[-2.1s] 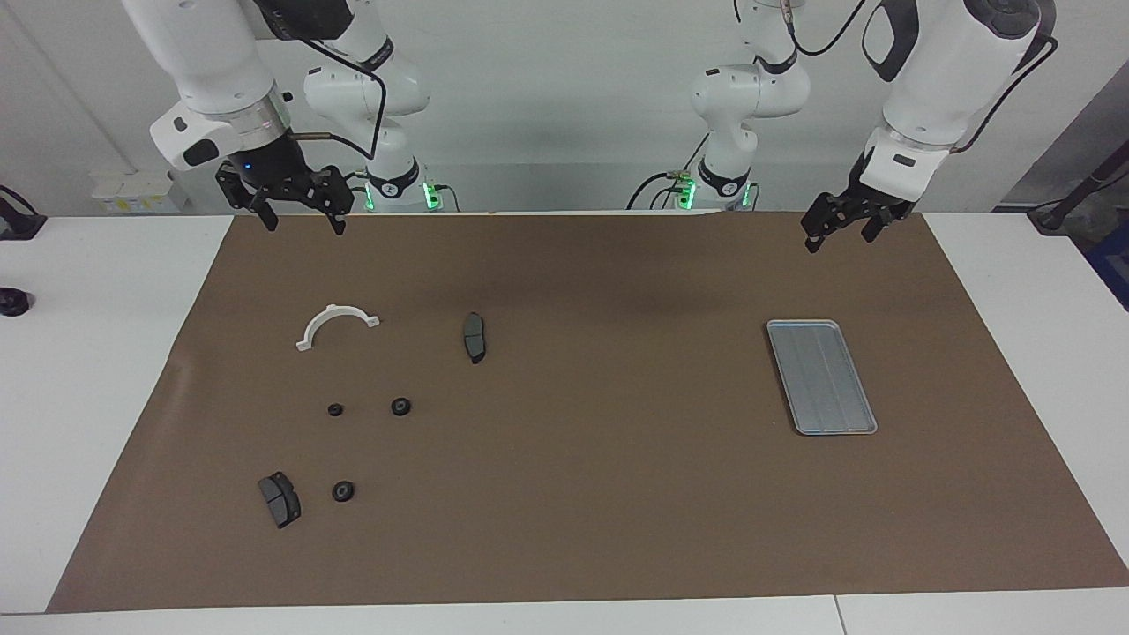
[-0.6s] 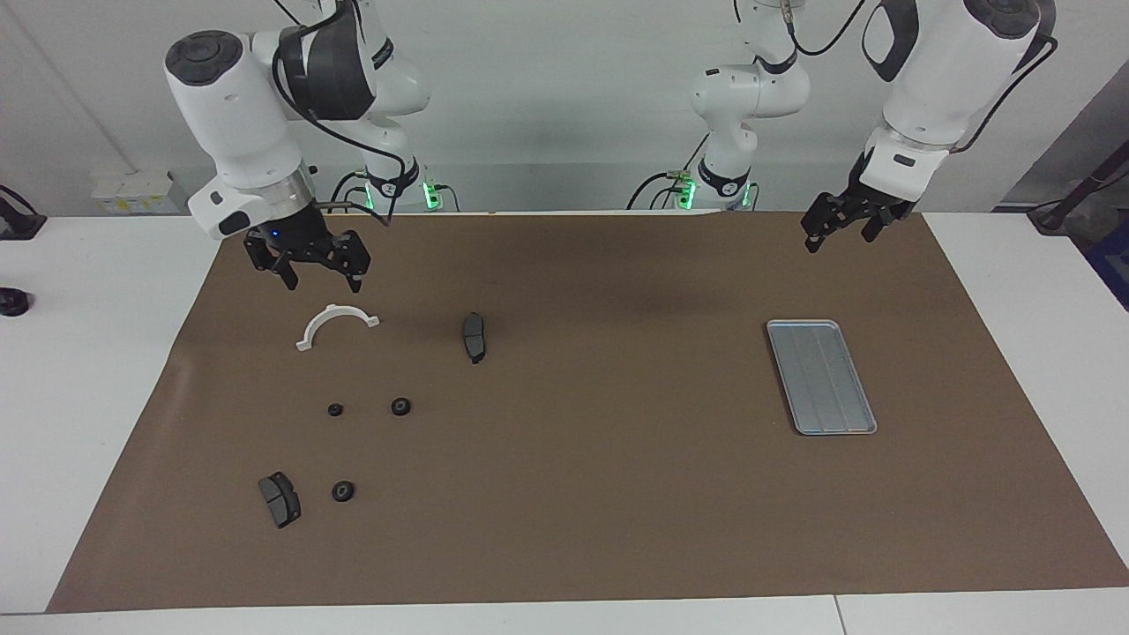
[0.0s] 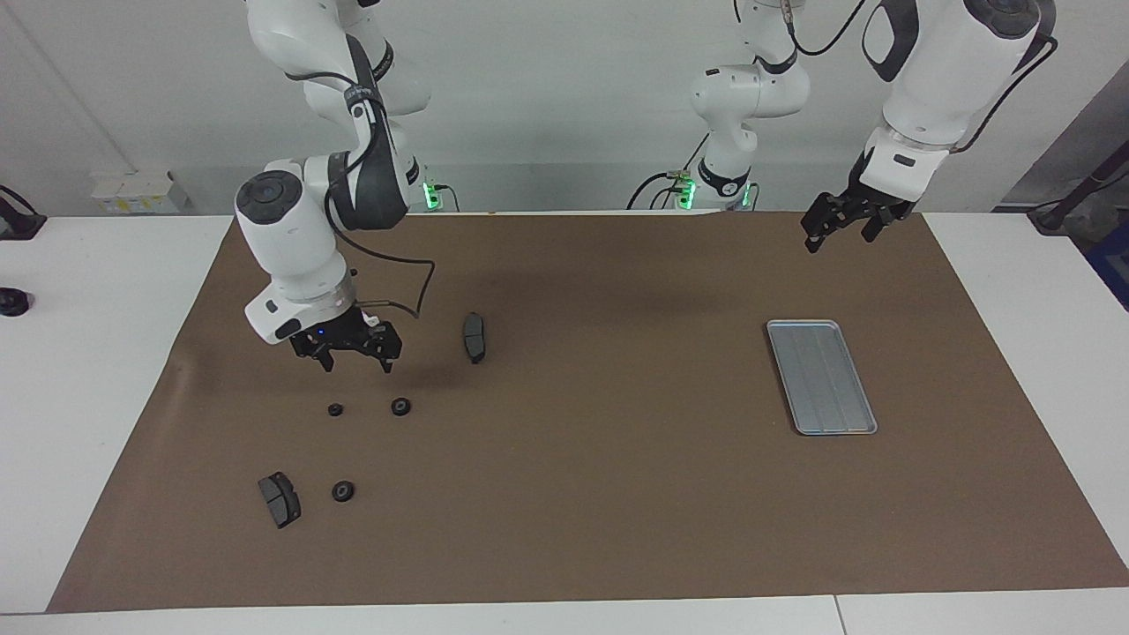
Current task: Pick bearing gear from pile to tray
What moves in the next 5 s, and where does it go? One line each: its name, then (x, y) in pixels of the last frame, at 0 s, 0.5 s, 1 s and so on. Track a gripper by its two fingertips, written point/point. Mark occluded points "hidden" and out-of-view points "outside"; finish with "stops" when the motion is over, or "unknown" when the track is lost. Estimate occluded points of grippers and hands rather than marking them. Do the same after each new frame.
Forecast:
black bearing gear: (400, 406) (400, 406) (400, 406) (400, 406) (412, 406) (490, 387) (592, 368) (621, 353) stops
robot's left gripper: (811, 248)/(863, 238) (811, 248)/(863, 238) (811, 248)/(863, 238) (811, 248)/(863, 238) (811, 248)/(863, 238) (811, 248)/(863, 238) (811, 248)/(863, 238) (811, 248)/(863, 238) (810, 253)/(863, 244) (801, 258)/(858, 256) (719, 280)/(775, 280)
robot's right gripper: (334, 369)/(388, 370) (360, 393)/(411, 392) (373, 400)/(420, 399) (383, 407)/(420, 406) (401, 409)/(420, 408) (478, 390)/(497, 391) (586, 370)/(603, 371) (618, 353)/(635, 353) (604, 352)/(645, 353) (520, 383)/(571, 386) (390, 406)/(445, 408)

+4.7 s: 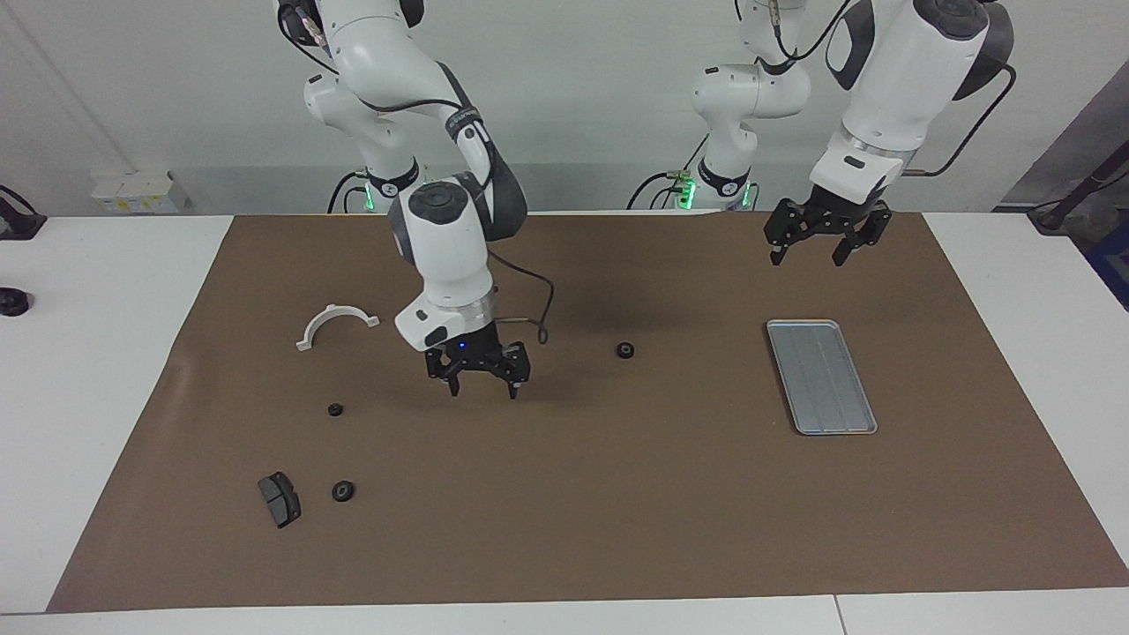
black bearing gear: (624, 349) (624, 349) (624, 349) (624, 349) (624, 349) (625, 350) (630, 355) (716, 376) (803, 382) (822, 374) (820, 370)
small black bearing gear: (335, 409) (335, 409) (335, 409) (335, 409) (335, 409) (336, 409) (342, 405) (437, 379) (550, 354) (610, 351) (630, 354)
robot's left gripper: (775, 262)/(832, 262) (670, 303)/(724, 304) (611, 335)/(660, 337) (596, 349)/(641, 350) (597, 347)/(637, 349) (609, 348)/(629, 349) (614, 349)/(630, 349) (700, 379)/(718, 378) (799, 383)/(817, 382) (815, 366)/(832, 366) (799, 368)/(843, 370)
robot's right gripper: (457, 393)/(510, 396) (336, 414)/(391, 415) (301, 418)/(351, 419) (314, 415)/(355, 415) (318, 408)/(354, 407) (325, 407)/(351, 407) (332, 407)/(345, 406) (410, 382)/(423, 383) (548, 347)/(560, 348) (616, 354)/(628, 355) (625, 349)/(643, 349)

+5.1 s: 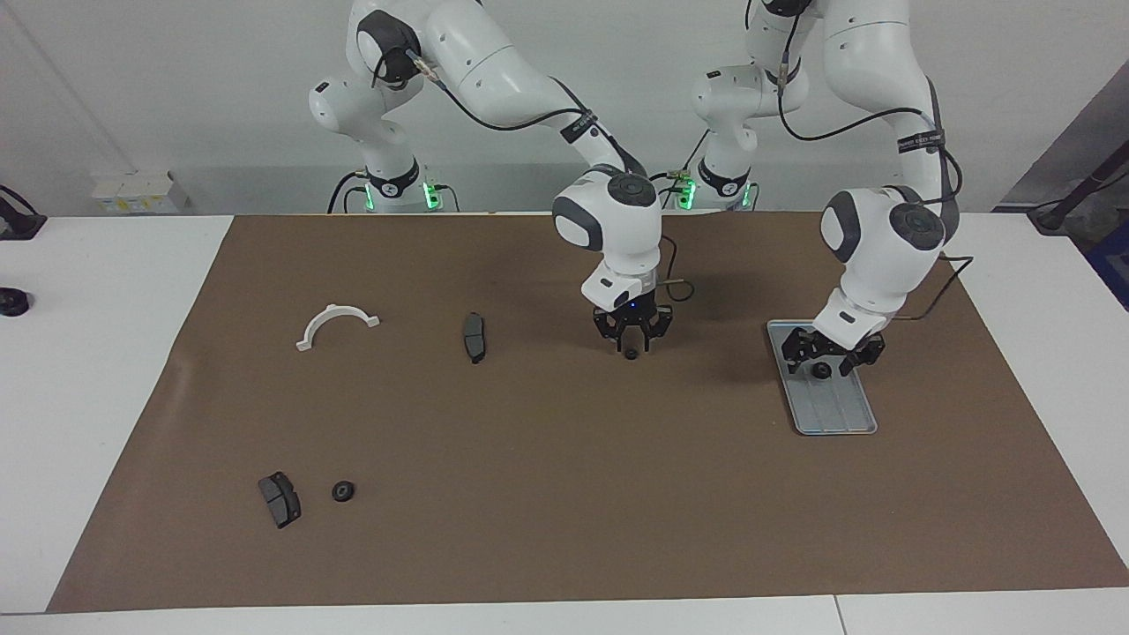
small black bearing gear: (630, 355) (630, 355) (630, 355) (630, 355) (630, 355) (637, 358) (687, 375) (797, 389) (812, 383) stops
black bearing gear: (342, 490) (342, 490) (342, 490) (342, 490) (342, 490) (343, 490) (353, 481) (421, 428) (542, 375) (618, 344) (631, 342)
robot's left gripper: (789, 371)/(836, 373) (674, 363)/(719, 364) (607, 351)/(648, 355) (612, 355)/(641, 358) (619, 356)/(635, 358) (622, 356)/(634, 357) (680, 379)/(692, 379) (794, 391)/(807, 391) (804, 385)/(820, 385) (796, 389)/(827, 389) (738, 393)/(769, 394)
robot's right gripper: (620, 350)/(644, 350) (546, 386)/(597, 389) (409, 433)/(464, 435) (318, 467)/(375, 464) (318, 490)/(372, 486) (327, 493)/(360, 491) (335, 490)/(356, 489) (412, 427)/(432, 426) (534, 375)/(553, 376) (609, 344)/(626, 345) (619, 339)/(651, 339)

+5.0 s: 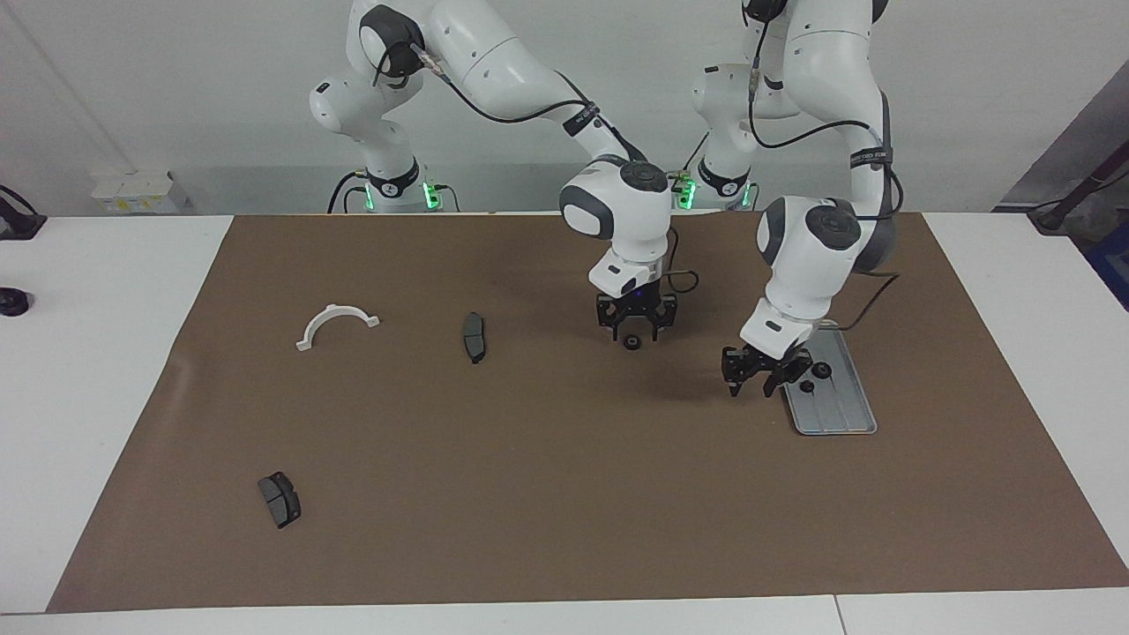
black bearing gear: (632, 342) (632, 342) (632, 342) (632, 342) (631, 341) (632, 340) (659, 349) (745, 372) (808, 369) (796, 352) (794, 349)
robot's left gripper: (733, 393)/(764, 393) (663, 379)/(692, 380) (621, 359)/(648, 362) (623, 352)/(644, 354) (618, 343)/(637, 344) (620, 341)/(636, 342) (645, 353)/(661, 353) (741, 378)/(758, 377) (801, 373)/(818, 373) (792, 357)/(809, 358) (783, 352)/(815, 352)
robot's right gripper: (617, 340)/(652, 340) (549, 355)/(601, 360) (418, 332)/(473, 343) (308, 298)/(368, 306) (247, 274)/(310, 280) (239, 250)/(303, 257) (254, 249)/(318, 255) stops

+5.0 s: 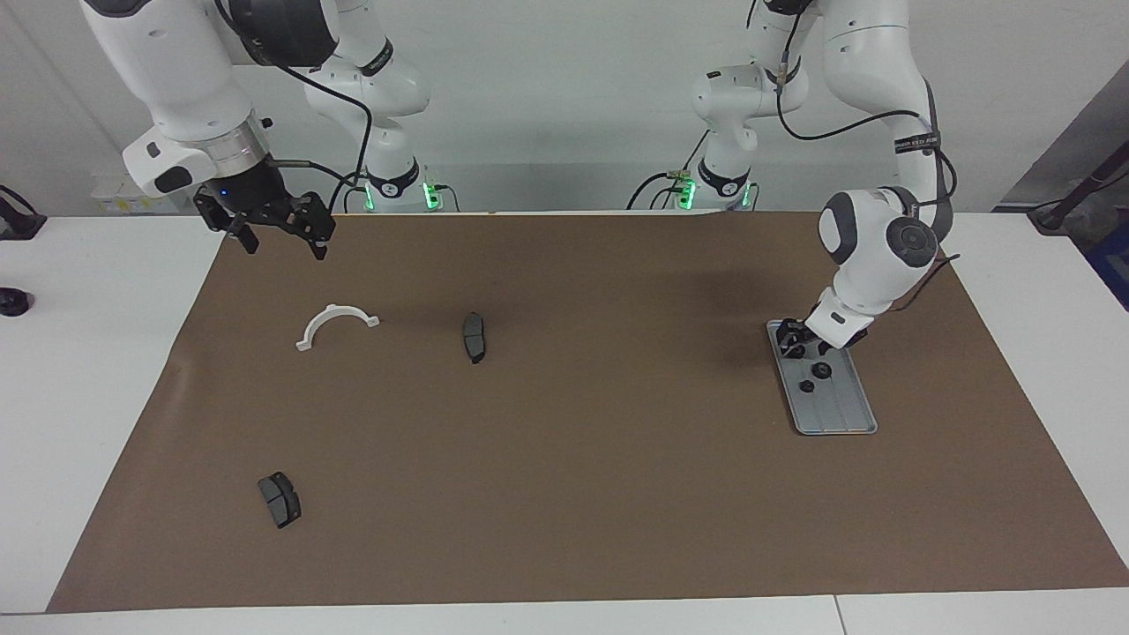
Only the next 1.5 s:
robot's left gripper: (783, 352)/(817, 352) (781, 354)/(826, 356) (819, 307)/(873, 308) (846, 245)/(906, 245)

